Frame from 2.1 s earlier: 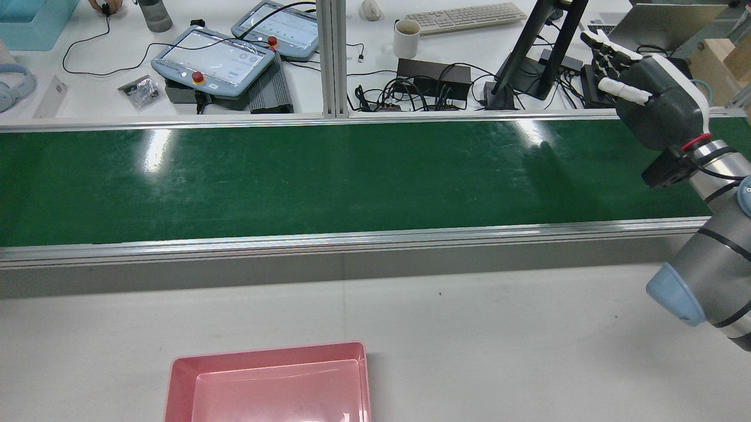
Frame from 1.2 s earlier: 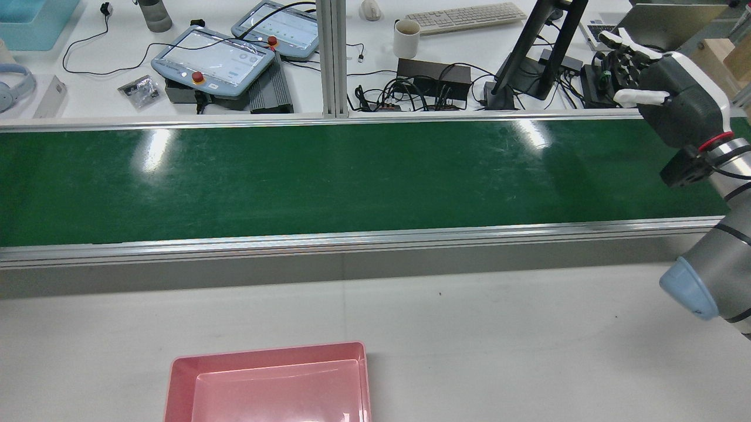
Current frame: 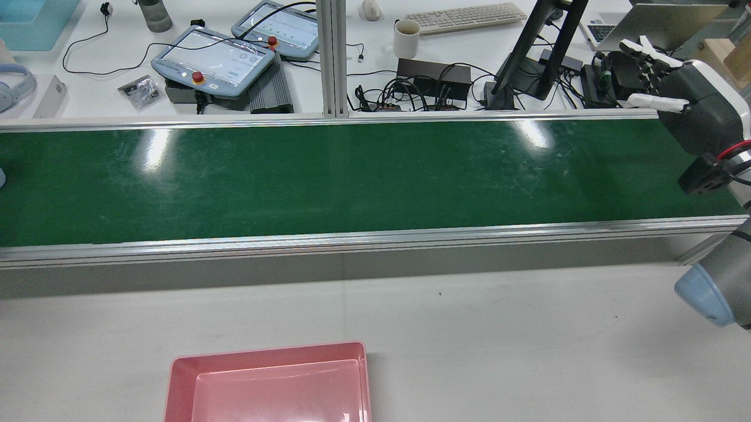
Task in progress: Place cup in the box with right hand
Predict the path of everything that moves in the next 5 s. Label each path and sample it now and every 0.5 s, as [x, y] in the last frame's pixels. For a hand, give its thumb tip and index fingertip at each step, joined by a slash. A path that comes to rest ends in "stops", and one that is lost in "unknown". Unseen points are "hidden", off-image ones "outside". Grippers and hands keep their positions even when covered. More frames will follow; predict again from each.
light blue plastic cup: [0, 162] [0, 161] [10, 159] [32, 158] [56, 157] [82, 156] [106, 155] [130, 154] [154, 153] [178, 152] [201, 151]

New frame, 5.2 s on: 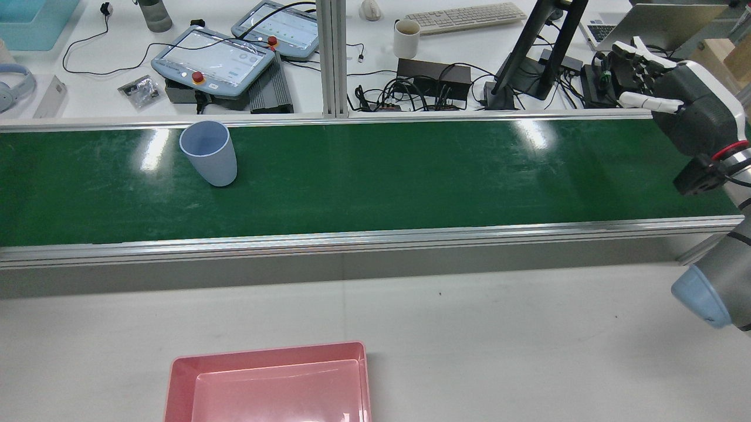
light blue plastic cup: [209, 151] [231, 151] [255, 151] [279, 150] [302, 150] [325, 149] [349, 148] [372, 147] [394, 147] [416, 146] [438, 145]
right robot hand: [620, 97]/[614, 45] [619, 100]/[611, 49] [610, 108]/[600, 56] [601, 116]/[589, 63] [590, 122]/[577, 69] [576, 125]/[563, 73] [573, 132]/[558, 76] [570, 139]/[555, 79] [565, 146]/[551, 81] [556, 149]/[544, 83] [542, 148]/[531, 87]

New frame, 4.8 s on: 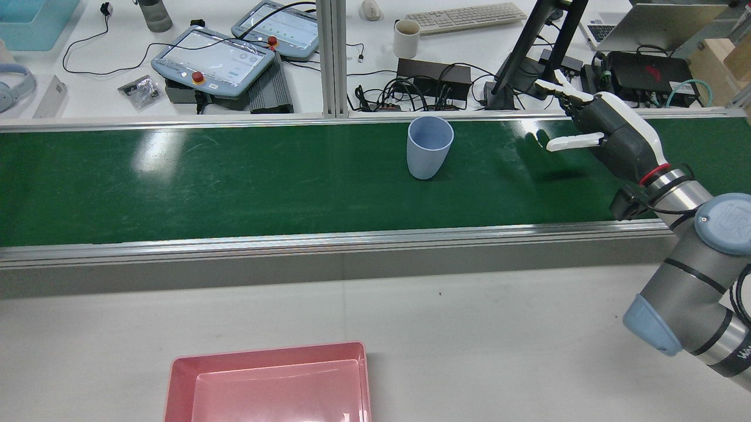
light blue plastic cup: [429, 145] [451, 144] [473, 144] [494, 144] [515, 143] [533, 142] [540, 140] [517, 143] [482, 149] [443, 165] [368, 300]
right robot hand: [548, 145]/[536, 83] [532, 151]/[523, 94] [531, 157]/[518, 96] [526, 161]/[513, 100] [520, 164]/[508, 105] [516, 161]/[506, 109] [515, 155]/[505, 117] [500, 168]/[476, 117] [478, 191]/[433, 112] [452, 225]/[387, 119] [380, 387]/[303, 262]

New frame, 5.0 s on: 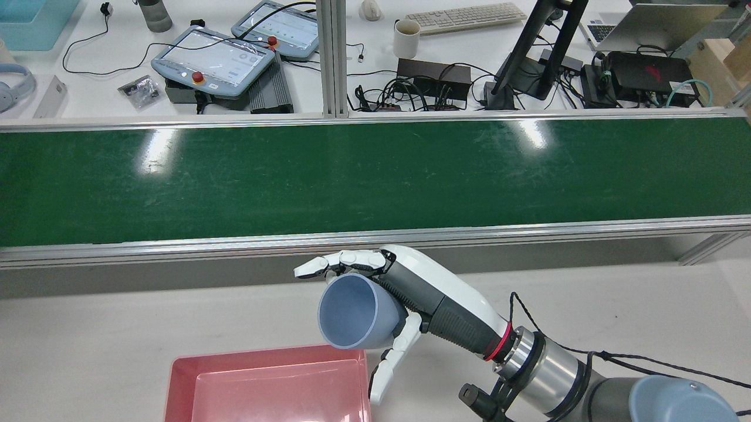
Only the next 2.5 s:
light blue plastic cup: [361, 312] [345, 363] [332, 416] hidden hidden hidden
right robot hand: [374, 401]/[296, 274] [336, 421]/[281, 319] [343, 421]/[278, 319] [350, 421]/[277, 320] [436, 276]/[398, 164] [578, 124]/[569, 45]

